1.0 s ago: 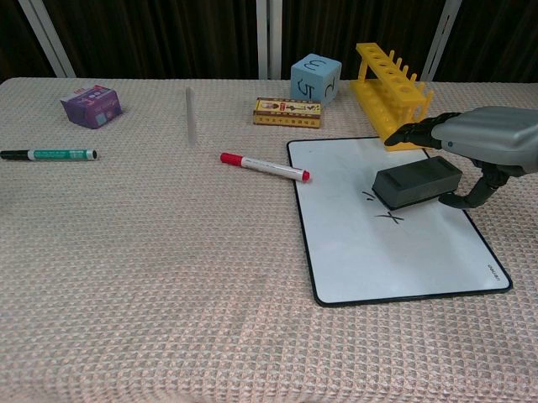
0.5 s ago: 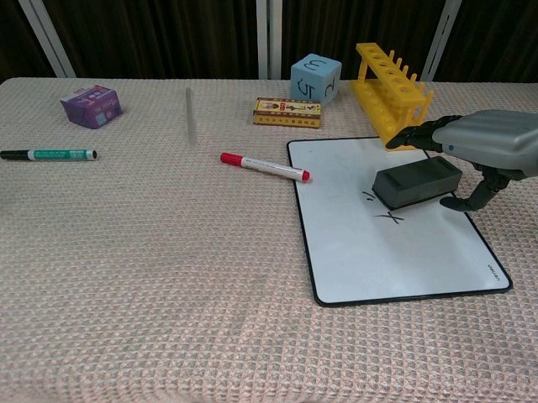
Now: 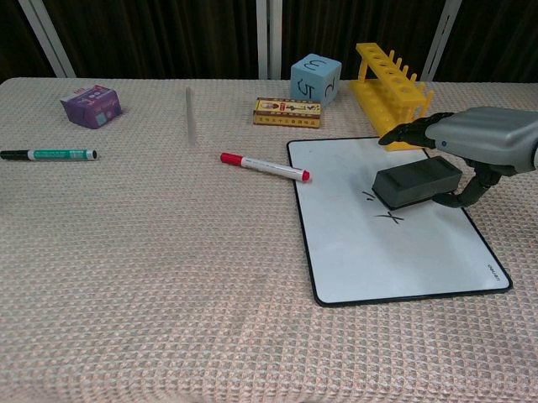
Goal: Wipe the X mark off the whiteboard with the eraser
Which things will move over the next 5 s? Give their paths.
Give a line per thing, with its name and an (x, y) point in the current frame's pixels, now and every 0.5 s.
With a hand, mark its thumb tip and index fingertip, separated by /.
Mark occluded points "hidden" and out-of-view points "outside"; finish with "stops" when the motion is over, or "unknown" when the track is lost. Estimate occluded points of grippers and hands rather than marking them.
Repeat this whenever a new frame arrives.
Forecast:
dark grey whiteboard eraser: (417, 182) (417, 182) (417, 181) (414, 177) (412, 186) (408, 211) (388, 196) (363, 173) (368, 185) (430, 205) (509, 185)
grey five-fingered robot hand: (434, 198)/(380, 142) (425, 202)/(373, 147) (423, 197)/(385, 161) (419, 193)/(387, 161) (419, 202)/(384, 169) (417, 227)/(379, 197) (395, 212)/(361, 182) (368, 186)/(340, 158) (373, 200)/(343, 171) (435, 222)/(397, 191) (516, 204)/(485, 166)

